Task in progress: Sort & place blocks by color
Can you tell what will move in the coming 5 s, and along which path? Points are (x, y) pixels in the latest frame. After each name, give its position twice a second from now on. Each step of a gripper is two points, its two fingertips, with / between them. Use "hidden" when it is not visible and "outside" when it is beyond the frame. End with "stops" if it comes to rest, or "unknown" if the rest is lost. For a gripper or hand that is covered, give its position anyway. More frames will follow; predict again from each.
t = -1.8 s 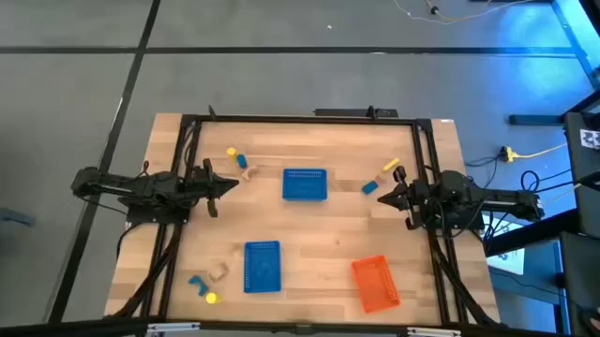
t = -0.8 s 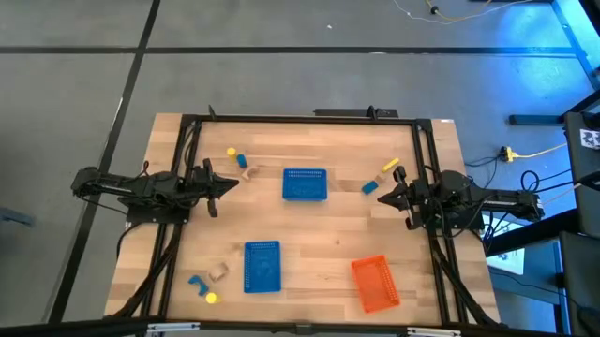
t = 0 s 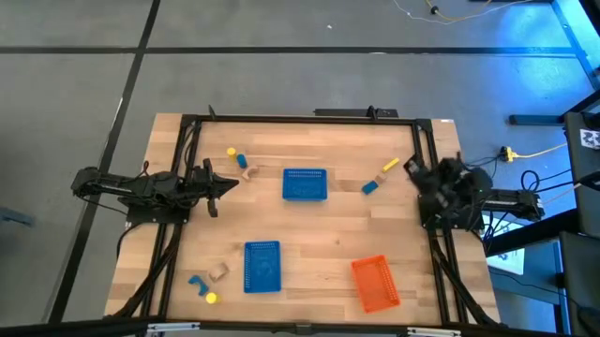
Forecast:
small wooden cube: (380, 179) (380, 179) hidden hidden hidden hidden (315, 180) (308, 184) (302, 188) stops
robot's left gripper: (239, 182)/(239, 182) (239, 182)/(239, 182) (239, 182)/(239, 182) (239, 182)/(239, 182) (239, 182)/(239, 182) (239, 182)/(239, 182) (239, 182)/(239, 182) (239, 182)/(239, 182) (238, 181)/(238, 181) (235, 162)/(236, 166) (238, 173)/(248, 180)
robot's right gripper: (410, 173)/(410, 173) (378, 168)/(385, 162) (374, 185)/(388, 178) (374, 180)/(387, 174) (380, 179)/(384, 178) (359, 167)/(359, 167) (320, 187)/(320, 187) (313, 191)/(316, 189) (319, 164)/(324, 160) (345, 148)/(348, 141) (354, 149)/(359, 143)

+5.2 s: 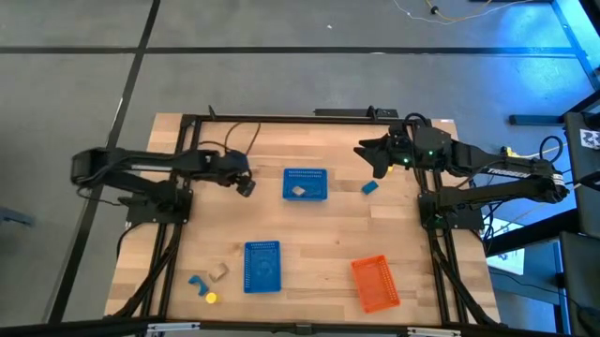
wooden arch block: (249, 172) hidden hidden hidden (287, 170) hidden hidden (298, 181) stops
robot's left gripper: (239, 176)/(250, 183) (243, 172)/(255, 179) (248, 175)/(255, 178) (260, 178)/(265, 181) (297, 179)/(300, 185) (298, 179)/(303, 191) (288, 197)/(292, 214) (225, 245)/(235, 262) (216, 266)/(225, 282) (215, 262)/(223, 278) (215, 265)/(222, 278)

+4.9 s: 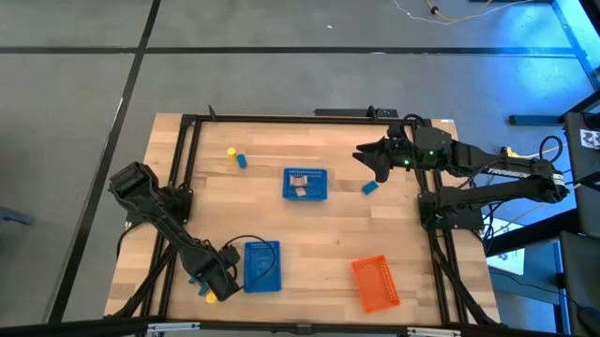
blue rectangular block: (369, 187) (369, 187) (369, 187) (369, 187) (369, 187) (369, 187) (369, 187) hidden hidden (362, 213) (373, 272)
robot's left gripper: (214, 265)/(223, 279) (216, 246)/(220, 252) (274, 173)/(278, 178) (298, 181)/(302, 185) (300, 164)/(308, 175) (271, 126)/(275, 140) (266, 125)/(269, 140) (266, 127)/(268, 141) (265, 129)/(268, 143) (263, 129)/(269, 142) (261, 126)/(269, 137)
robot's right gripper: (353, 154)/(357, 148) (353, 155)/(357, 148) (353, 155)/(357, 148) (353, 155)/(357, 148) (350, 153)/(354, 148) (368, 177)/(379, 179) (365, 182)/(375, 188) (365, 189)/(374, 195) (369, 188)/(376, 190) (364, 222)/(367, 217) (377, 280)/(381, 274)

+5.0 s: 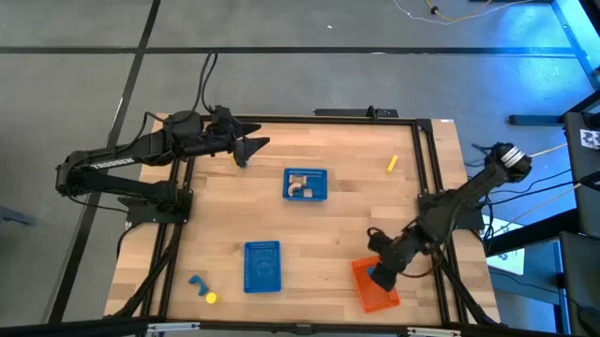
blue cylinder block: (242, 161) (242, 161) (242, 161) hidden (242, 161) (241, 162) (240, 163) (247, 166) (268, 170) (288, 175) (300, 184)
robot's left gripper: (261, 126)/(269, 137) (262, 126)/(269, 138) (267, 141)/(269, 159) (255, 139)/(267, 150) (240, 147)/(256, 158) (242, 150)/(254, 165) (239, 154)/(249, 169) (241, 159)/(247, 168) (251, 159)/(254, 164) (291, 179)/(293, 184) (302, 182)/(305, 185)
robot's right gripper: (377, 280)/(381, 274) (367, 273)/(374, 260) (324, 205)/(328, 187) (322, 192)/(327, 173) (322, 188)/(329, 171) (322, 188)/(330, 171) (322, 187)/(330, 171) (322, 187)/(330, 171) (321, 186)/(328, 170) (314, 196)/(319, 178) (305, 199)/(308, 176)

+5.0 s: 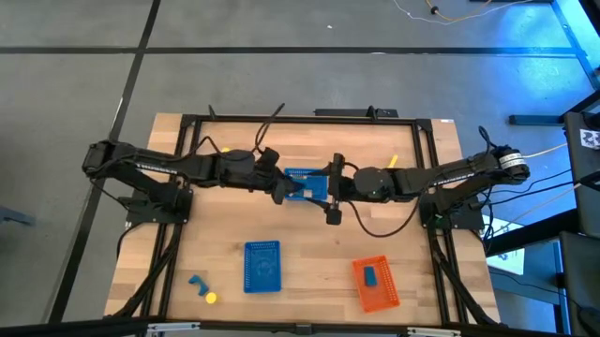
blue cylinder block: (300, 184) (303, 184) (322, 190) (361, 233) (376, 289) (373, 296) stops
robot's left gripper: (302, 182)/(305, 185) (307, 181)/(309, 183) (303, 174)/(305, 180) (265, 136)/(273, 148) (266, 140)/(273, 152) (256, 152)/(259, 164) (219, 241)/(217, 257) (203, 270)/(194, 288) (208, 273)/(198, 288) (204, 275)/(200, 281) (225, 228)/(225, 230)
robot's right gripper: (305, 199)/(308, 176) (305, 188)/(307, 176) (316, 184)/(318, 175) (372, 251)/(371, 243) (384, 296)/(384, 286) (381, 294)/(381, 278) (353, 242)/(355, 227) (351, 235)/(353, 220) (349, 232)/(352, 217) (349, 232)/(352, 217) (341, 234)/(344, 220)

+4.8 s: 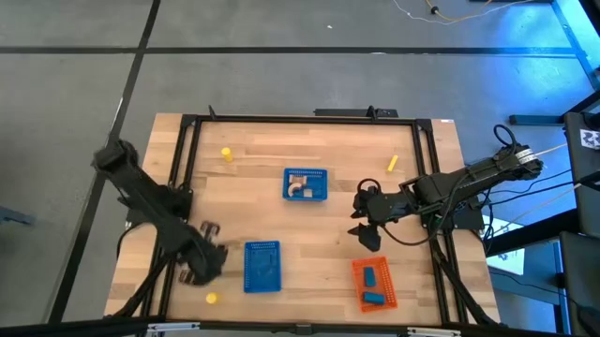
blue arch block: hidden hidden hidden (306, 192) (318, 206) (343, 241) (369, 276) (377, 284) stops
robot's left gripper: (209, 258)/(208, 260) (253, 189)/(253, 191) (296, 189)/(296, 191) (301, 191)/(301, 193) (299, 190)/(299, 197) (287, 177)/(287, 184) (269, 161)/(271, 167) (269, 162)/(270, 168) (261, 148)/(264, 154) (224, 146)/(238, 152) (219, 146)/(234, 149)
robot's right gripper: (349, 232)/(352, 218) (322, 216)/(329, 210) (297, 195)/(304, 196) (299, 195)/(304, 196) (312, 193)/(317, 192) (366, 239)/(369, 235) (380, 289)/(383, 282) (377, 290)/(382, 279) (360, 244)/(366, 232) (357, 221)/(366, 210) (357, 221)/(366, 211)

